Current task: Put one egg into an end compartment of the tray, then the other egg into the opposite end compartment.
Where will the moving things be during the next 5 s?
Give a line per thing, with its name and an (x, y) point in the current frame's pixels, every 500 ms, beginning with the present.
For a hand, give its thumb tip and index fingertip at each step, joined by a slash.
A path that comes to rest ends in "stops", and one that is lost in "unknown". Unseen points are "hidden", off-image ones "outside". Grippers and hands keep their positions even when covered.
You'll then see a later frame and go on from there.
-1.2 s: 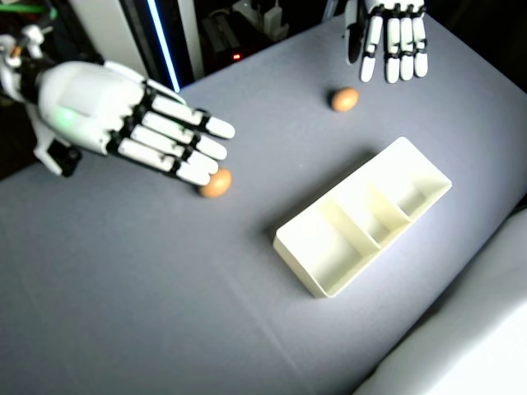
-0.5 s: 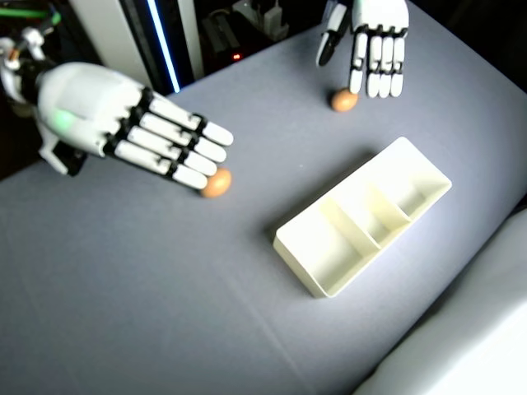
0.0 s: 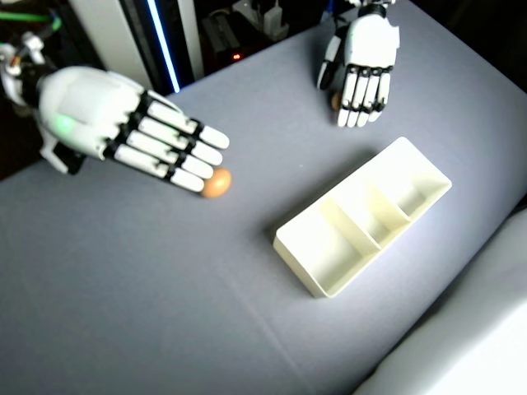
brown egg: (344, 100) (357, 88) (388, 105) (419, 145) (408, 184) (410, 198) stops
brown egg: (215, 182) (215, 182) (215, 182) (215, 182) (215, 182) hidden (220, 178) (233, 168) hidden hidden (301, 238)
left robot hand: (183, 114)/(227, 144) (183, 114)/(227, 143) (183, 114)/(226, 143) (182, 114)/(225, 143) (187, 125)/(231, 150) (198, 151)/(241, 173) (210, 172)/(248, 189) (237, 169)/(266, 181) (309, 195)/(339, 202) (330, 208)/(379, 226) (273, 139)/(336, 165)
right robot hand: (321, 88)/(341, 124) (342, 87)/(356, 111) (374, 110)/(389, 129) (399, 143)/(427, 169) (381, 136)/(433, 173) (379, 88)/(427, 116) (376, 47)/(411, 73) (386, 42)/(417, 65) (385, 40)/(418, 63) (379, 43)/(417, 64) (376, 37)/(419, 51)

